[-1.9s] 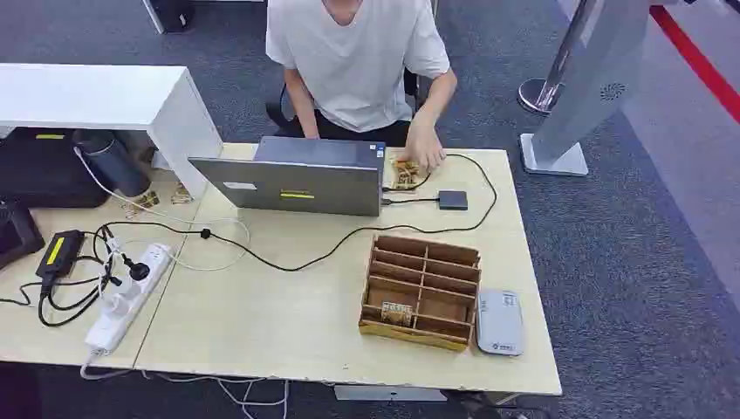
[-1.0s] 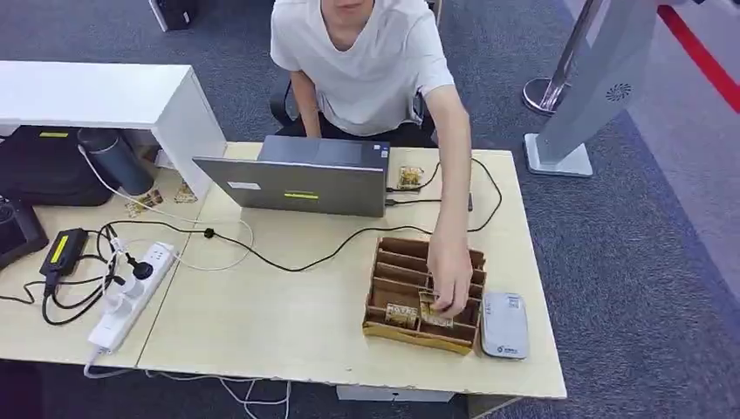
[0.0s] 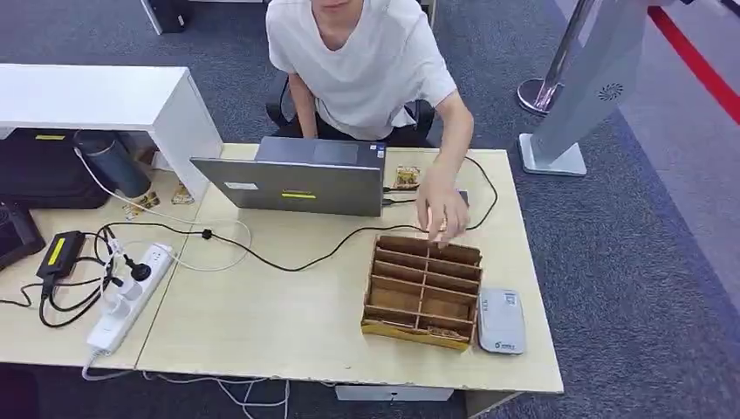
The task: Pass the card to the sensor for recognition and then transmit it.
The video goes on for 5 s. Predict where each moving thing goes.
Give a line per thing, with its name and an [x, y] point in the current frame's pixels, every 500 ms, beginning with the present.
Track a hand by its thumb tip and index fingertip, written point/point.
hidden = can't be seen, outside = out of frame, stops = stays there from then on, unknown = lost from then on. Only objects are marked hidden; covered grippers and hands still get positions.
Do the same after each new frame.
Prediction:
yellow printed card: [406, 177] [404, 174] [402, 171] [419, 165] [468, 147] [465, 148] [467, 153] [491, 193] [541, 214] [537, 260] [532, 301]
human hand on the right: [423, 227]/[431, 241] [409, 192]/[418, 207] [394, 157]/[405, 174] [420, 157]/[427, 164] [450, 141]/[468, 144] [449, 145]/[466, 149] [432, 145]/[440, 153] [360, 140]/[365, 148] outside outside outside
robot hand: outside outside [562, 179]/[593, 105] [494, 163]/[513, 83] [477, 162]/[490, 90] [471, 155]/[477, 122] [471, 160]/[476, 143] [494, 199]/[498, 184] [546, 220]/[553, 207] [540, 266]/[545, 252] [533, 307]/[536, 293]

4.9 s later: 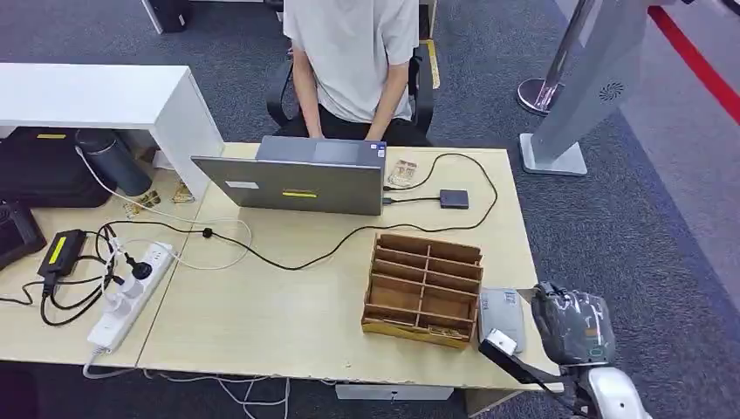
yellow printed card: [533, 296] [527, 321] [527, 265] [461, 150] hidden hidden [404, 172] stops
human hand on the right: outside outside outside [466, 135]/[454, 149] [391, 113]/[383, 133] [399, 133]/[403, 150] [398, 160]/[405, 171] [394, 168]/[401, 179] stops
robot hand: [535, 302]/[539, 288] [524, 326]/[527, 313] [527, 272]/[532, 258] [459, 163]/[461, 146] [387, 138]/[378, 110] [393, 181]/[384, 119] [424, 240]/[432, 167] [459, 300]/[476, 233] [445, 347]/[453, 276] [433, 382]/[434, 310] [430, 370]/[431, 301]

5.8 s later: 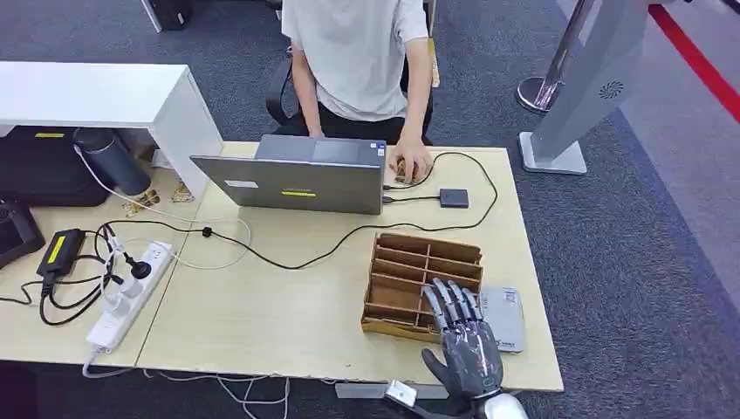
yellow printed card: [444, 332] [444, 332] [444, 332] [444, 332] [445, 331] [446, 330] [441, 321] [443, 293] [472, 197] [468, 140] [444, 119]
yellow card with lettering: [395, 325] [395, 325] [395, 325] [395, 325] [395, 325] [395, 325] [393, 316] [395, 297] [410, 256] stops
brown wooden compartment organizer: [422, 292] [422, 292] [422, 292] [422, 292] [422, 292] [422, 292] [416, 288] [415, 275] [430, 236] stops
human hand on the right: [392, 168]/[408, 181] [393, 168]/[408, 181] [393, 168]/[407, 181] [393, 168]/[407, 181] [393, 168]/[407, 181] [393, 168]/[407, 181] [391, 168]/[405, 181] [390, 168]/[404, 180] [400, 163]/[410, 176] [433, 136]/[431, 156] [442, 123]/[437, 140]
robot hand: [424, 352]/[425, 287] [428, 350]/[433, 284] [432, 349]/[440, 283] [436, 352]/[445, 286] [441, 348]/[447, 300] [446, 339]/[447, 322] [440, 328]/[440, 310] [443, 298]/[444, 280] [473, 202]/[477, 183] [467, 146]/[470, 128] [458, 122]/[461, 84]

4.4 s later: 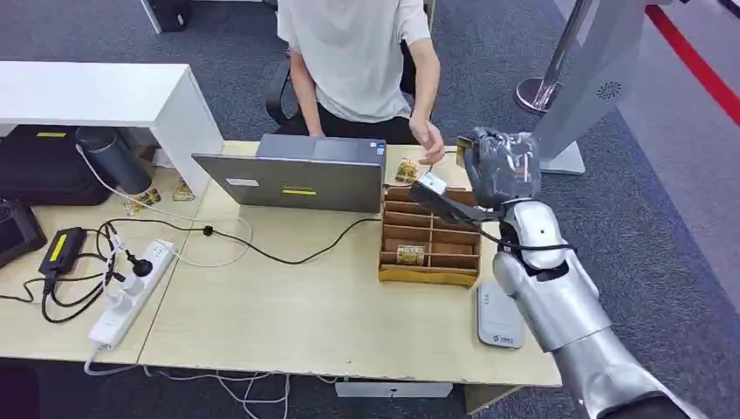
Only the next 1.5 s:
yellow printed card: [469, 150] [454, 113] [413, 142] [408, 170]
human hand on the right: [425, 141]/[424, 162] [449, 122]/[445, 139] [416, 133]/[413, 149] [398, 161]/[407, 170]
robot hand: [468, 156]/[471, 139] [461, 119]/[464, 89] [467, 141]/[474, 76] [542, 182]/[561, 110]

